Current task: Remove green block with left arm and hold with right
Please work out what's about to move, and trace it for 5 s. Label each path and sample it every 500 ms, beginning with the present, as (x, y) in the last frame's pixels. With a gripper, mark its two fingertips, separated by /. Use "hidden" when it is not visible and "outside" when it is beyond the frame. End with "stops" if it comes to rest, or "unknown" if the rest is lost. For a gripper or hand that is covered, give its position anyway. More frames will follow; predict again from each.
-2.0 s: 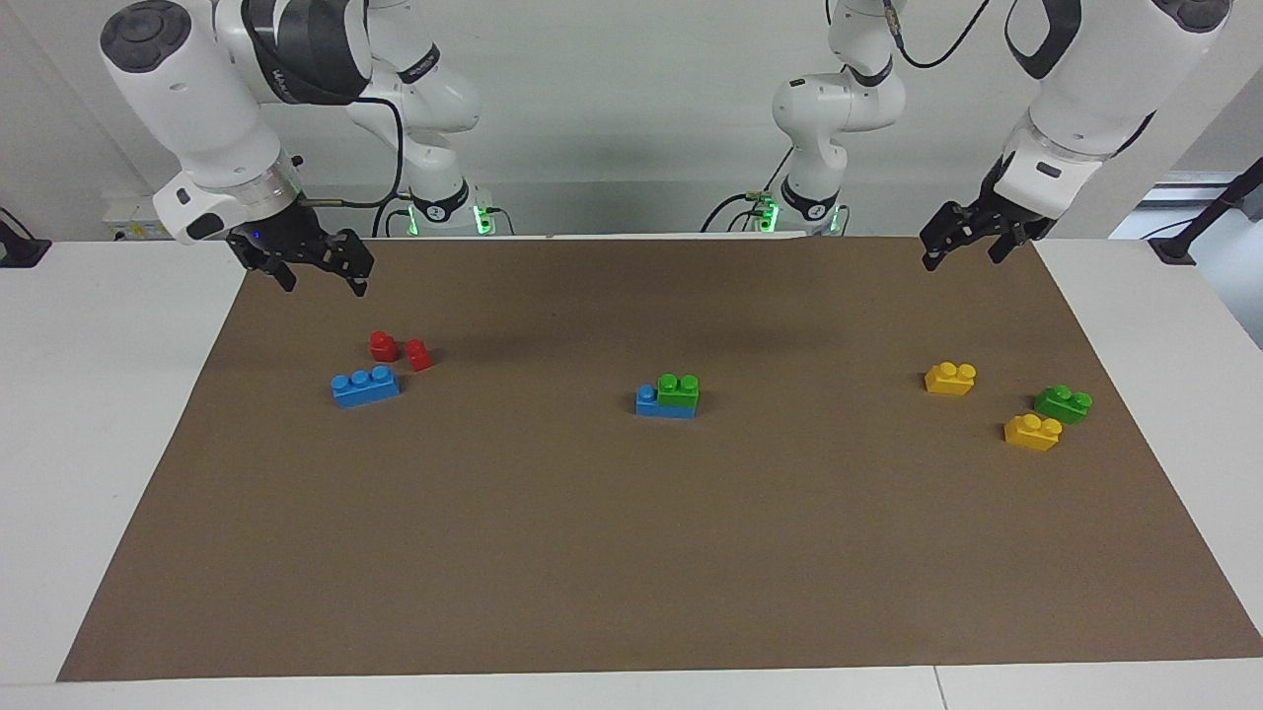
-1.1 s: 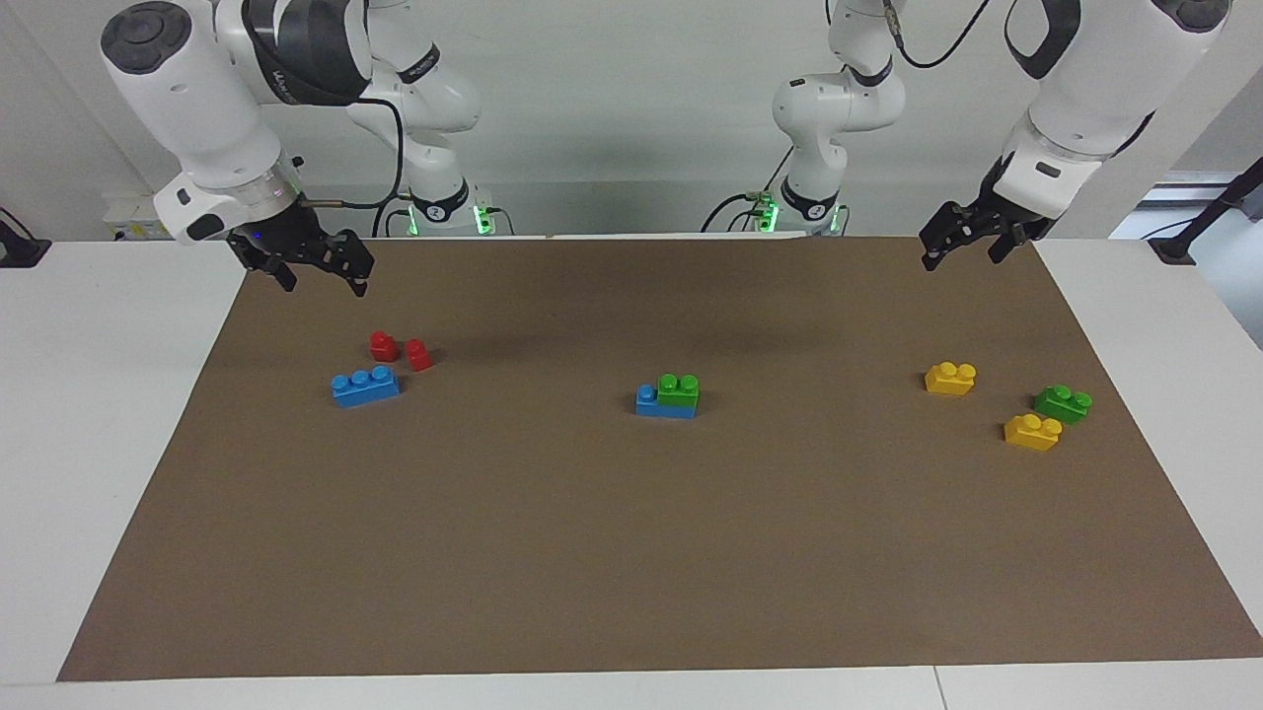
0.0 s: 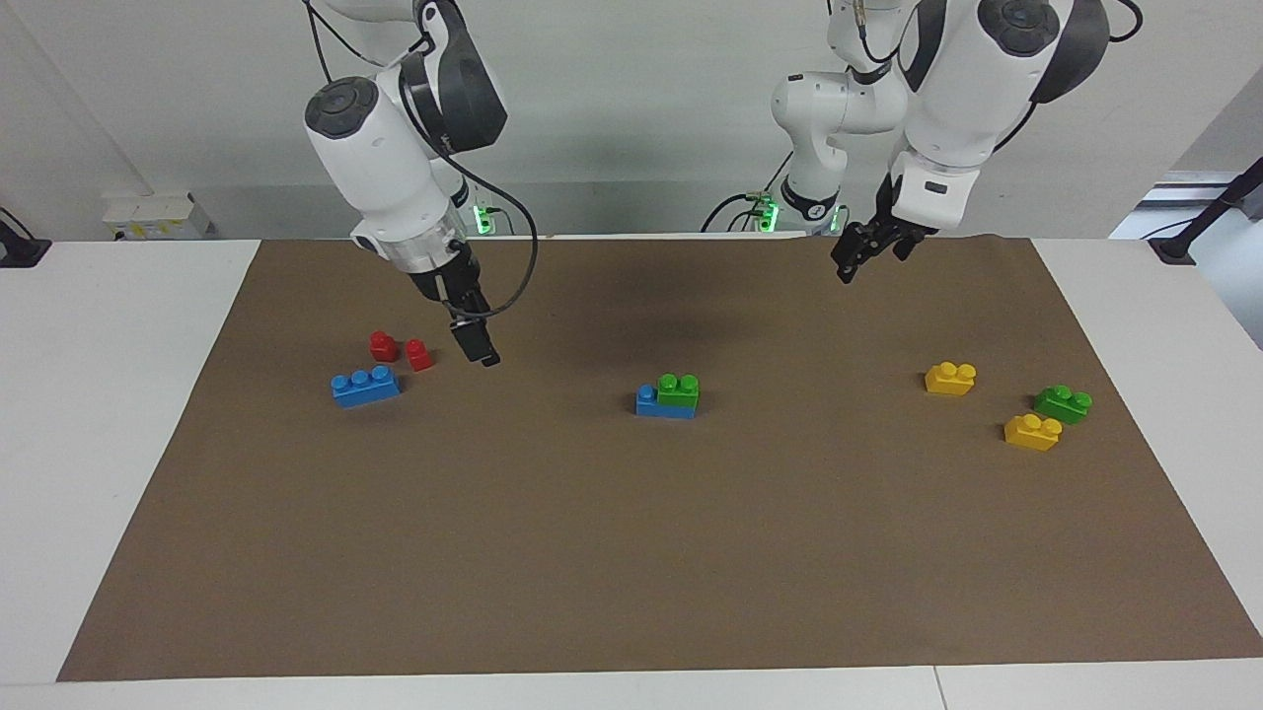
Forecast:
robot's left gripper: (847, 278)/(898, 256) (781, 290)/(812, 257) (723, 318)/(728, 278) (706, 361)/(699, 317) (702, 385)/(691, 341) (693, 408)/(682, 365) (692, 409)/(681, 367) (693, 410)/(683, 368) (693, 411)/(683, 368) (693, 411)/(682, 369) (689, 405)/(685, 389)
robot's right gripper: (487, 316)/(495, 363) (536, 334)/(538, 382) (560, 343)/(564, 391) (590, 352)/(597, 397) (616, 364)/(622, 410) (627, 369)/(631, 415) (645, 377)/(648, 421) (648, 380)/(651, 424) (647, 399)/(647, 418) stops

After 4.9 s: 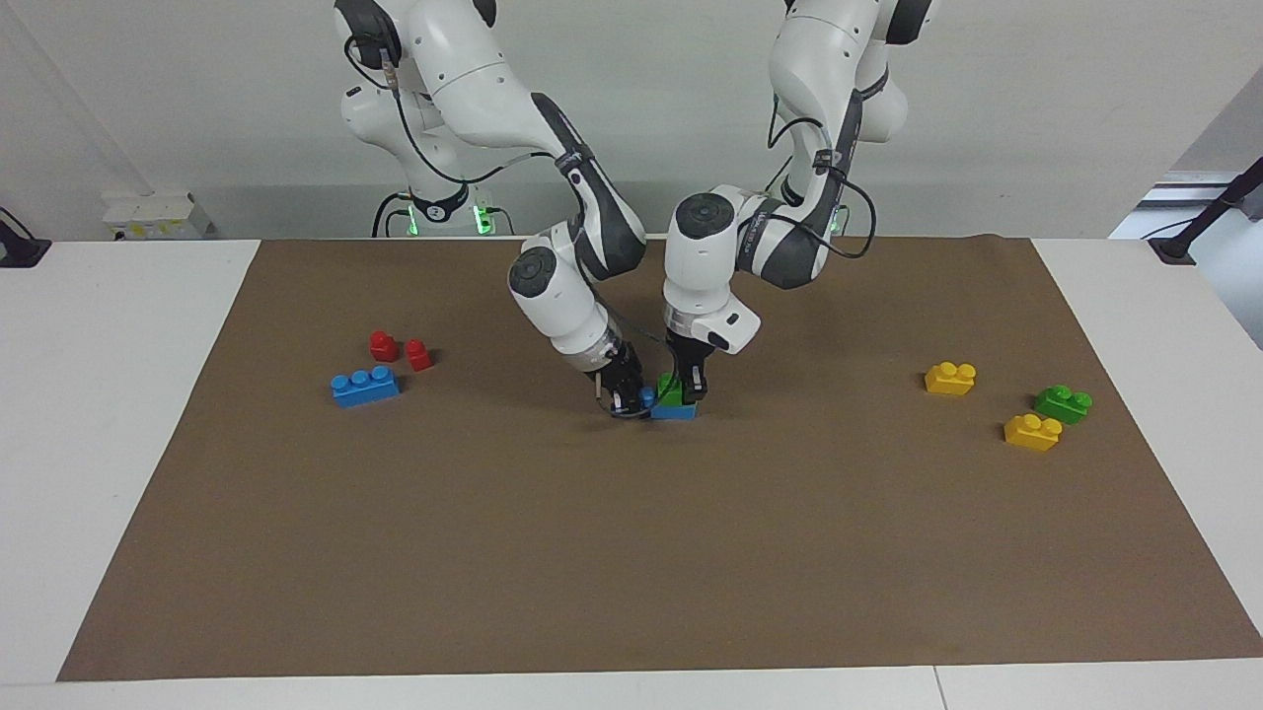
green block: (677, 391) (677, 392) (707, 379) (784, 387) (871, 397) (926, 406) (940, 427) (943, 441) stops
long blue block: (665, 404) (665, 406) (662, 410) (575, 418) (427, 414) (402, 423) (410, 433) stops
robot's left gripper: (689, 405)/(685, 387) (689, 405)/(685, 389) (715, 393)/(710, 377) (788, 398)/(782, 380) (891, 413)/(887, 395) (943, 422)/(941, 405) (957, 443)/(957, 426) (955, 456)/(954, 440) (959, 461)/(959, 442) (964, 469)/(970, 428) (970, 421)/(1002, 388)
robot's right gripper: (647, 401)/(647, 417) (646, 402)/(646, 418) (643, 406)/(642, 423) (569, 419)/(567, 438) (387, 413)/(384, 432) (386, 423)/(383, 441) (394, 433)/(391, 451) (398, 430)/(395, 451) (381, 402)/(376, 451) (337, 340)/(366, 375) (280, 271)/(340, 285)

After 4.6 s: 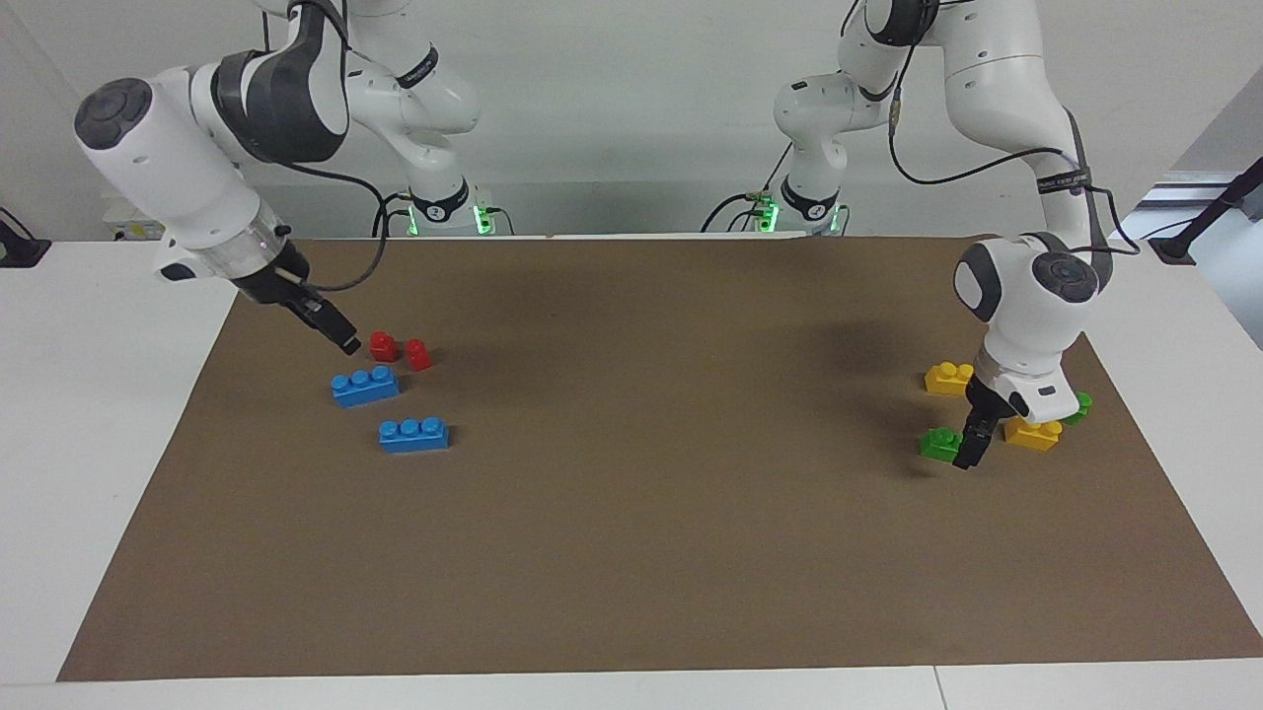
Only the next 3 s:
robot's left gripper: (965, 465)/(977, 424) (969, 405)/(1006, 374) (960, 339)/(1017, 323) (950, 285)/(1011, 272) (932, 260)/(993, 254) (939, 254)/(1002, 251) unknown
robot's right gripper: (314, 320)/(353, 349) (275, 273)/(338, 282) (271, 271)/(336, 278) (268, 273)/(334, 281) (259, 281)/(325, 288) (255, 285)/(323, 290) unknown

